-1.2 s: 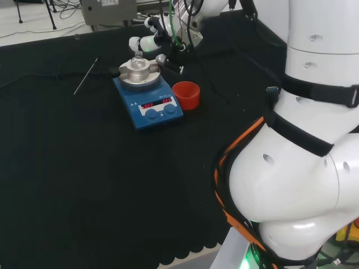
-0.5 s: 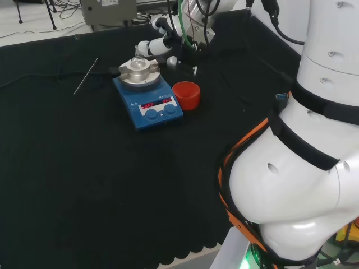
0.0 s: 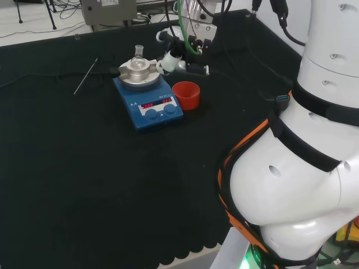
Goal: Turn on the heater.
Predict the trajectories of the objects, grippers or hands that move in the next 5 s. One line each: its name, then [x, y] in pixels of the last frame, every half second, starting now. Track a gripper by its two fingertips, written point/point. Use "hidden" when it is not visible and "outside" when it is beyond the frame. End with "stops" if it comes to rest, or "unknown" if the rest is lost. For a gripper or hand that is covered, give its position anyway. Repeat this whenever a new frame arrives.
robot gripper: [161, 69]/[159, 37] [169, 81]/[163, 50] [174, 89]/[161, 67] [174, 97]/[159, 79] [173, 105]/[158, 91] [172, 112]/[156, 102] [169, 117]/[153, 107] [168, 119]/[152, 109] [169, 120]/[154, 110] [169, 120]/[153, 109] [169, 115]/[153, 105]

